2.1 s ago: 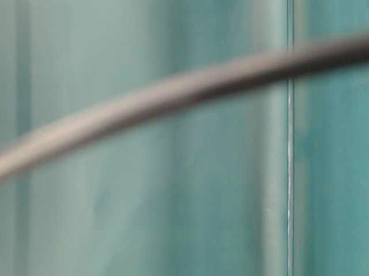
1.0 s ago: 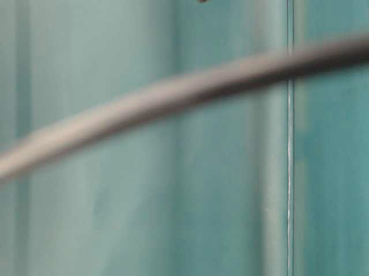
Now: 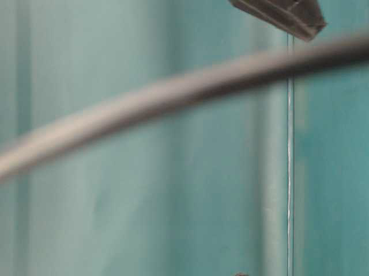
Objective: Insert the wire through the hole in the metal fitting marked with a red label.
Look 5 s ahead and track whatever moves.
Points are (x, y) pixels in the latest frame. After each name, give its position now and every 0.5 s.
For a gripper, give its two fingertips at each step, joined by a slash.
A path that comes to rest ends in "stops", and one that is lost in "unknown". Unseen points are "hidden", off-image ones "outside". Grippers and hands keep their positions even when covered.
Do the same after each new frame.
right gripper: (309, 40)/(325, 25) (344, 39)/(358, 23) (367, 39)/(368, 26) outside outside outside outside outside outside (330, 16)/(341, 8) outside
left gripper: (238, 274)/(246, 274) (251, 273)/(259, 274) (251, 273)/(259, 274) (252, 273)/(260, 274) (254, 275)/(262, 275) (255, 275)/(262, 275) (254, 274)/(262, 275) outside outside outside outside

